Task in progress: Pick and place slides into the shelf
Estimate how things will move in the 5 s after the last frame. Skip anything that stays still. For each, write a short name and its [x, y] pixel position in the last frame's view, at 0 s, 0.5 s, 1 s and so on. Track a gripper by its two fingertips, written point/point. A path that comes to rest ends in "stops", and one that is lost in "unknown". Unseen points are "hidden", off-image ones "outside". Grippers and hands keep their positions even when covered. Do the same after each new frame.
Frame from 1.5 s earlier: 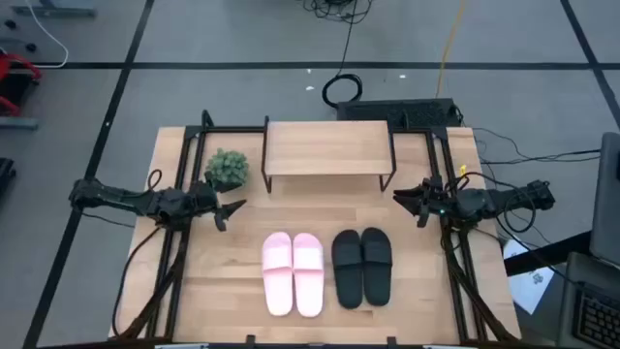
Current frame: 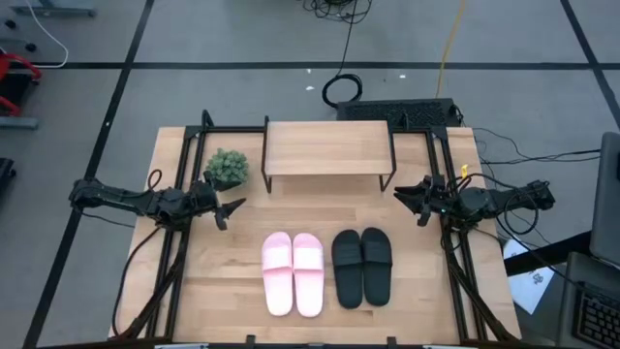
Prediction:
robot's left gripper: [242, 184]/[247, 200] [240, 179]/[243, 192] [230, 171]/[225, 180] [225, 165]/[220, 178] [232, 204]/[234, 221] [237, 235]/[244, 252] [247, 251]/[256, 268] [248, 245]/[257, 262] [249, 240]/[259, 257] stops
robot's right gripper: [394, 194]/[395, 190] [400, 185]/[400, 182] [419, 170]/[416, 166] [425, 188]/[421, 179] [405, 231]/[401, 218] [391, 277]/[391, 265] [399, 288]/[401, 280] [400, 287]/[403, 279] [391, 278]/[393, 271] stops

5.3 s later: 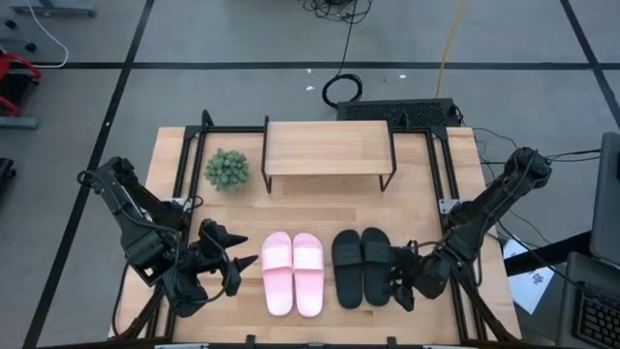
robot's right gripper: [382, 294]/[385, 284] [378, 278]/[379, 265] [393, 257]/[397, 244] [393, 260]/[394, 245] [392, 271]/[391, 257] [392, 259]/[392, 245] [392, 254]/[391, 243] [390, 250]/[389, 240] [386, 249]/[384, 240] [384, 253]/[382, 244] [382, 253]/[381, 244]

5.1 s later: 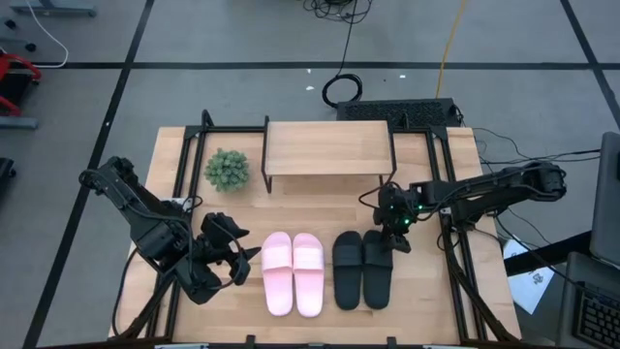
black slide sandal: [377, 269] [377, 269] [377, 270] [377, 270] [377, 271] [380, 272] [387, 265] [387, 240] [361, 188] [343, 134] [340, 107]
robot's left gripper: [250, 233]/[261, 248] [250, 233]/[261, 248] [250, 233]/[262, 248] [251, 230]/[263, 245] [251, 230]/[263, 245] [251, 230]/[263, 245] [251, 229]/[263, 245] [251, 229]/[263, 245] [252, 228]/[263, 244] [253, 222]/[265, 237] [250, 201]/[263, 215]
robot's right gripper: [381, 252]/[380, 243] [386, 256]/[384, 248] [385, 260]/[383, 253] [386, 262]/[384, 256] [386, 260]/[385, 258] [389, 262]/[389, 262] [395, 247]/[395, 247] [400, 221]/[400, 221] [378, 173]/[378, 173] [363, 118]/[363, 118] [360, 104]/[360, 104]

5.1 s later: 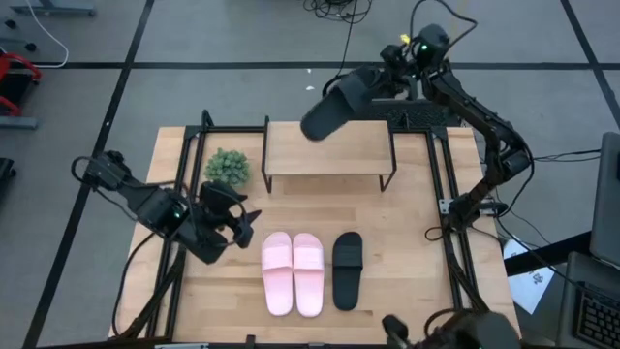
black slide sandal: [340, 103] [346, 92] [340, 104] [340, 130] [343, 141] [343, 138] [344, 133] [348, 124] [347, 124] [342, 132] [337, 140]
robot's left gripper: [248, 196]/[261, 209] [243, 177]/[257, 188] [251, 171]/[265, 180] [249, 157]/[265, 167] [248, 150]/[264, 161] [249, 151]/[264, 161] [251, 150]/[267, 160] [252, 149]/[267, 160] [252, 138]/[268, 147] [271, 125]/[285, 136] [282, 135]/[294, 148]
robot's right gripper: [362, 97]/[362, 97] [367, 87]/[367, 87] [358, 99]/[358, 99] [357, 119]/[357, 119] [359, 133]/[359, 133] [359, 131]/[359, 131] [362, 122]/[362, 122] [366, 118]/[366, 118] [378, 96]/[378, 96] [373, 102]/[373, 102] [358, 131]/[357, 131]

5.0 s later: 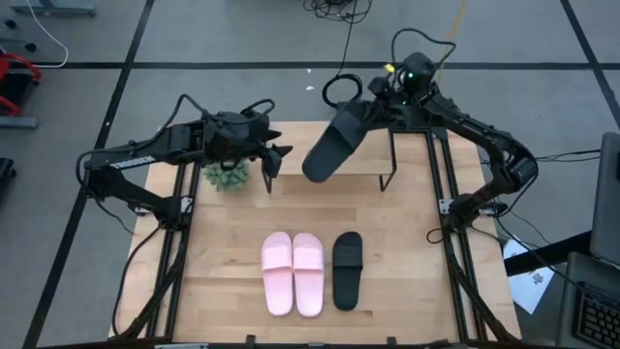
black slide sandal: [337, 140] [334, 150] [332, 161] [332, 160] [333, 155] [334, 151] [337, 153] [340, 155] [340, 151] [336, 152] [345, 136]
robot's left gripper: [282, 135]/[294, 148] [291, 143]/[300, 156] [305, 152]/[312, 162] [308, 142]/[316, 150] [319, 161]/[327, 166] [318, 162]/[326, 165] [322, 159]/[329, 162] [335, 171]/[336, 171] [333, 164]/[334, 164] [327, 167]/[328, 168] [338, 149]/[339, 149]
robot's right gripper: [358, 131]/[357, 131] [351, 157]/[351, 157] [352, 151]/[352, 151] [354, 139]/[354, 139] [356, 140]/[356, 140] [356, 140]/[356, 140] [360, 141]/[360, 141] [361, 143]/[360, 143] [360, 137]/[360, 136] [368, 127]/[362, 125] [379, 80]/[376, 78]

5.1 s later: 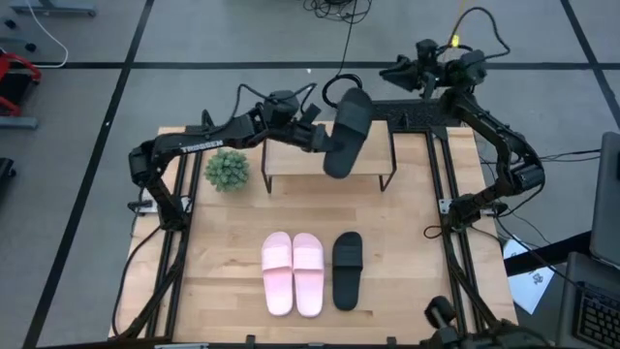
black slide sandal: [348, 133] [365, 134] [369, 142] [374, 140] [378, 138] [378, 141] stops
robot's left gripper: [345, 148]/[346, 148] [369, 147]/[370, 146] [371, 155]/[373, 154] [379, 154]/[380, 153] stops
robot's right gripper: [383, 75]/[380, 73] [409, 63]/[407, 59] [414, 63]/[411, 60] [408, 67]/[405, 64] stops

